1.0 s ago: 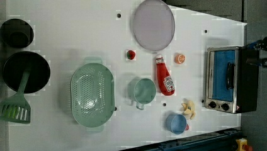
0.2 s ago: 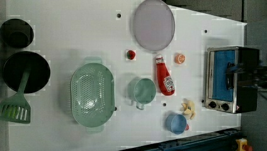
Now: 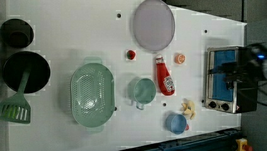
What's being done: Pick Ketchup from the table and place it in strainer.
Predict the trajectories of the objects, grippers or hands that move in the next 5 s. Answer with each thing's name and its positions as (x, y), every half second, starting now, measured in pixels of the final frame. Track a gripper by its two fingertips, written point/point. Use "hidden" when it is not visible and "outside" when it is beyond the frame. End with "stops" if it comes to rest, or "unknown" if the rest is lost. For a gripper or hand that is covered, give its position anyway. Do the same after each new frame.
red plush ketchup bottle: (164, 77) (164, 77) (164, 77) (164, 78) (165, 77) (179, 74) (201, 69) (185, 68) (134, 83) (99, 88) (88, 94)
black two-finger gripper: (209, 72)/(223, 79) (181, 80)/(196, 79) (173, 79)/(187, 79) (161, 87)/(171, 86) (160, 87)/(167, 86) (173, 84)/(180, 83) (194, 80)/(201, 80) (176, 81)/(183, 81) (126, 97)/(134, 97) (90, 101)/(99, 101) (92, 99)/(103, 99)

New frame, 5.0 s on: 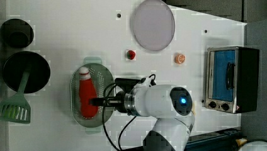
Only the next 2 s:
black two-finger gripper: (89, 102)/(100, 101) (122, 71)/(141, 80) (197, 53)/(213, 69) (245, 56)/(256, 70) (254, 60)/(265, 59)

